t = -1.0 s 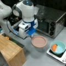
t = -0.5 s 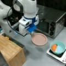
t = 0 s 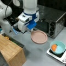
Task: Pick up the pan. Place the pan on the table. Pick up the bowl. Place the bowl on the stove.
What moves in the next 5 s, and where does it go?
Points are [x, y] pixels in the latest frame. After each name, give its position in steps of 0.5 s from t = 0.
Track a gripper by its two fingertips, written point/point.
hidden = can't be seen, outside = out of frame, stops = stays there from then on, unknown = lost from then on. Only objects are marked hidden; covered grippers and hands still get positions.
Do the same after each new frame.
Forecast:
pink pan with white handle: [38, 37] [38, 39] [38, 45] [42, 52] [48, 60] [52, 65] [54, 65] [53, 65] [50, 65] [49, 65] [47, 65]
gripper: [28, 30]/[30, 29] [28, 32]/[29, 30] [26, 38]/[28, 36] [29, 45]/[31, 44] [34, 53]/[35, 51] [38, 60]/[40, 57] [41, 61]/[42, 59] [41, 61]/[42, 59] [39, 61]/[40, 59] [38, 62]/[39, 60] [37, 62]/[38, 60]

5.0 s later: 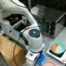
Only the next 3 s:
gripper: [37, 62]/[38, 60] [36, 63]/[39, 59] [35, 64]/[40, 57] [34, 63]/[40, 55] [33, 56]/[39, 48] [32, 45]/[38, 38] [29, 38]/[35, 31]

